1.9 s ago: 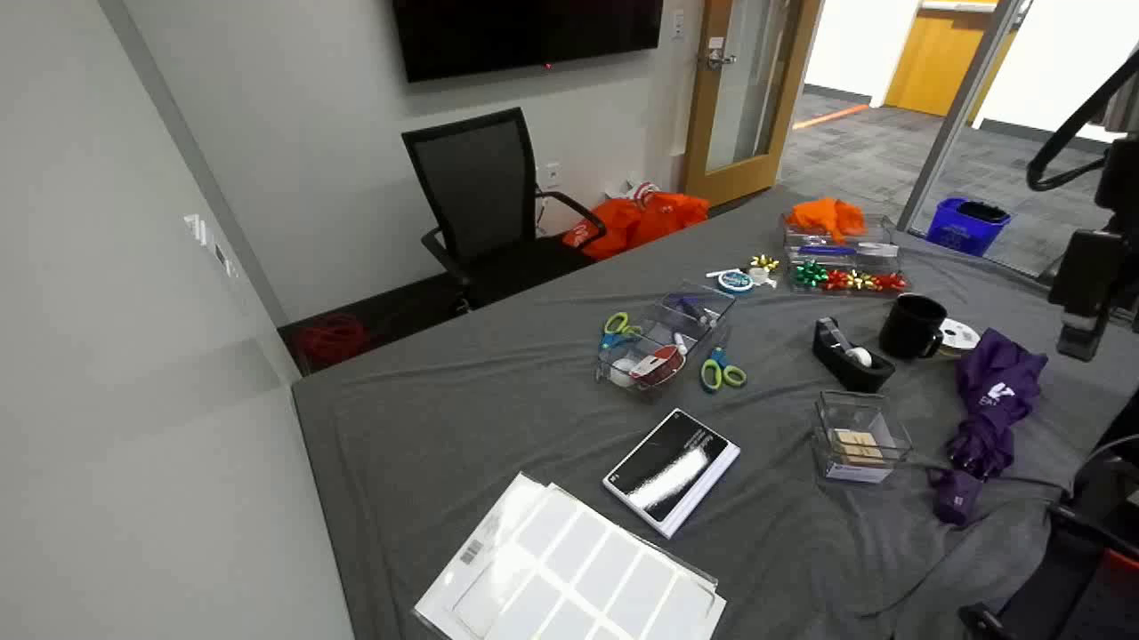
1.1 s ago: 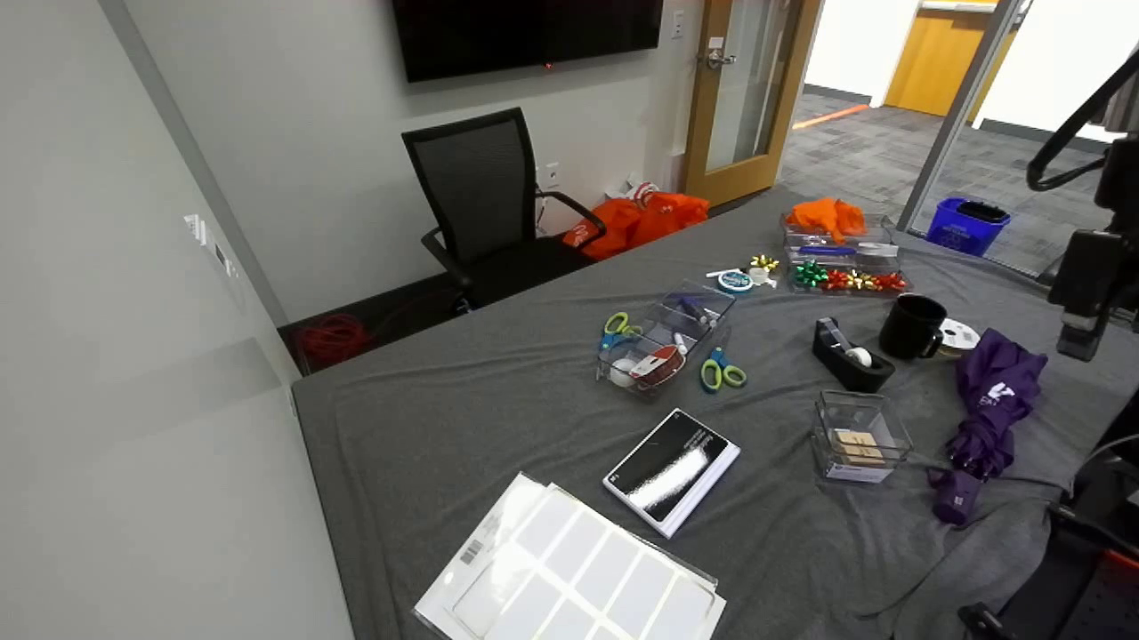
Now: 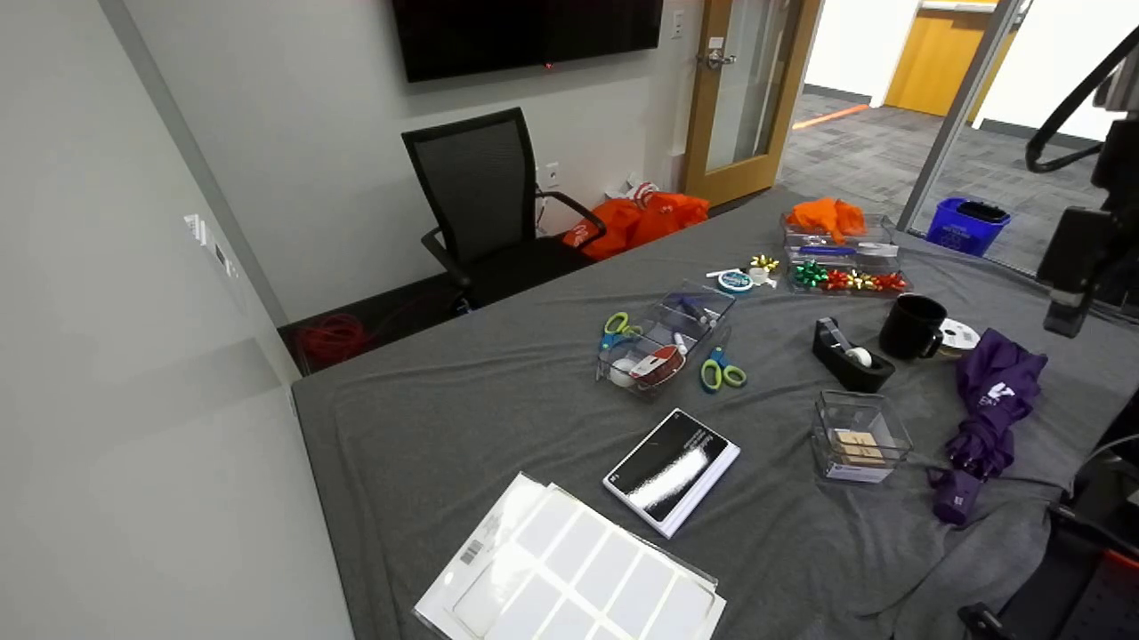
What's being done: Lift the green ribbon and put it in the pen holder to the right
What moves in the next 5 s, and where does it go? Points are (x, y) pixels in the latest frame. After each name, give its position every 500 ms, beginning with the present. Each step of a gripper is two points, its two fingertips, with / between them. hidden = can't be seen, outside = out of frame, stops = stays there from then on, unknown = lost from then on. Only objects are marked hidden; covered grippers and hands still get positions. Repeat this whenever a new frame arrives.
gripper: (1130, 311)/(1061, 326) (1048, 265)/(975, 264) (921, 244)/(855, 231) (883, 190)/(824, 185) (882, 189)/(823, 185) (882, 193)/(828, 185) (873, 212)/(827, 199) (869, 217)/(824, 206) (865, 216)/(821, 206) (869, 236)/(823, 232) (859, 257)/(816, 255)

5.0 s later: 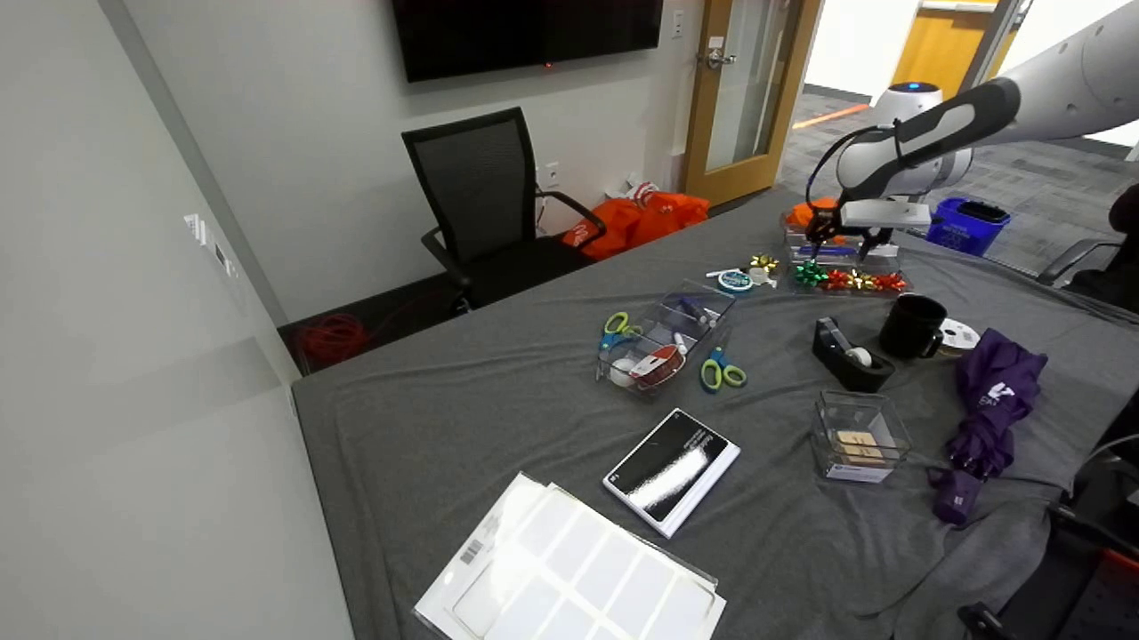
green ribbon bow: (810, 276) (810, 276) (810, 276) (810, 276) (808, 277) (808, 274) (808, 270) (819, 267) (830, 264) (831, 274) (831, 287)
gripper: (859, 257)/(816, 255) (852, 268)/(811, 267) (848, 262)/(807, 259) (840, 266)/(800, 262) (821, 272)/(801, 269) (811, 269)/(811, 269) (814, 258)/(813, 257) (821, 245)/(821, 245) (837, 254)/(837, 254) (836, 255)/(836, 255) (832, 274)/(832, 274)

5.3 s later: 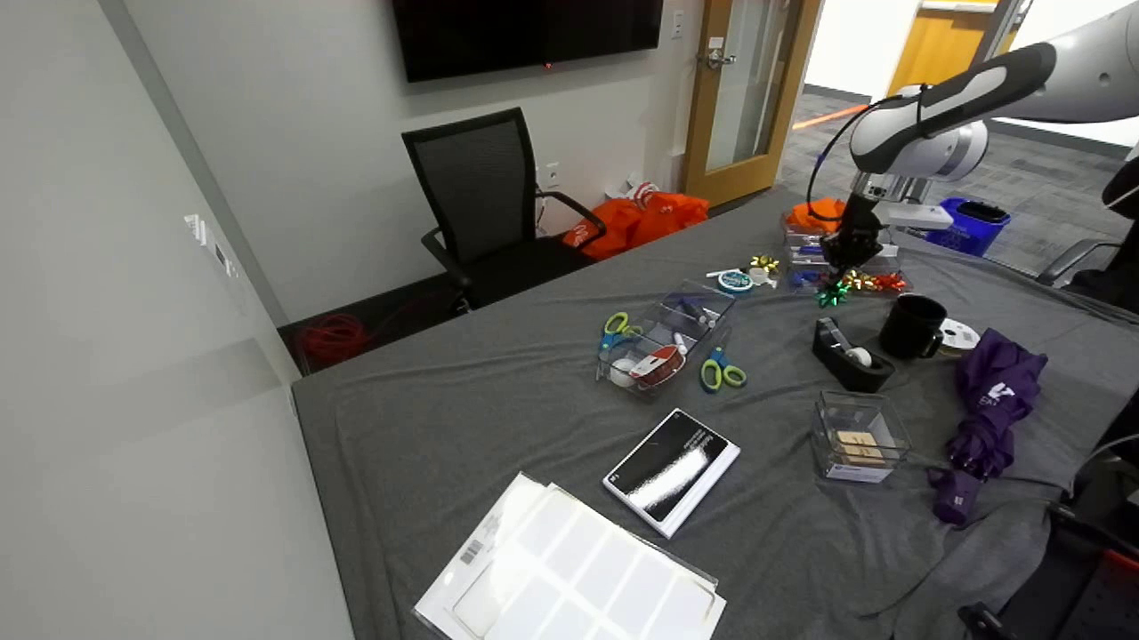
green ribbon bow: (831, 293) (822, 301) (813, 309) (806, 320) (823, 359) (848, 378) (883, 404) (908, 434) stops
gripper: (834, 284)/(834, 284) (820, 290)/(819, 290) (806, 295)/(806, 295) (807, 306)/(807, 306) (820, 350)/(820, 350) (841, 359)/(841, 359) (874, 388)/(874, 388) (884, 398)/(879, 402) (894, 386)/(884, 394) (960, 390)/(965, 406) (969, 402)/(976, 423)

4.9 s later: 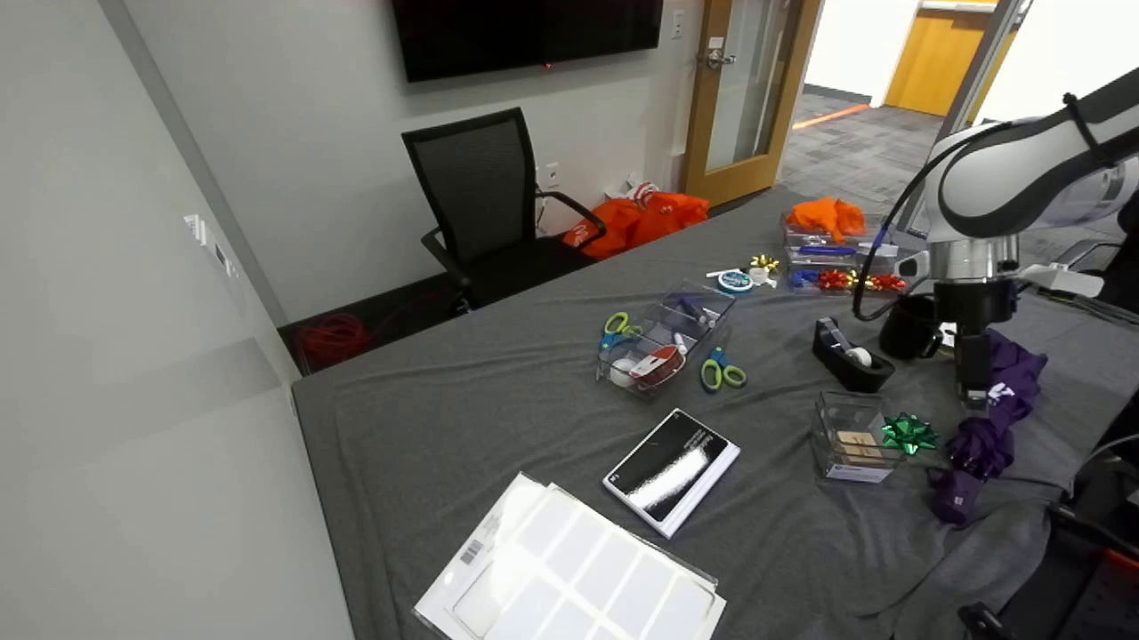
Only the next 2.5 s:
green ribbon bow: (908, 434) (908, 434) (896, 432) (879, 433) stops
gripper: (970, 396)/(976, 415) (963, 418)/(968, 442) (949, 423)/(948, 449) (912, 423)/(902, 445) (909, 422)/(901, 444) (926, 402)/(924, 429)

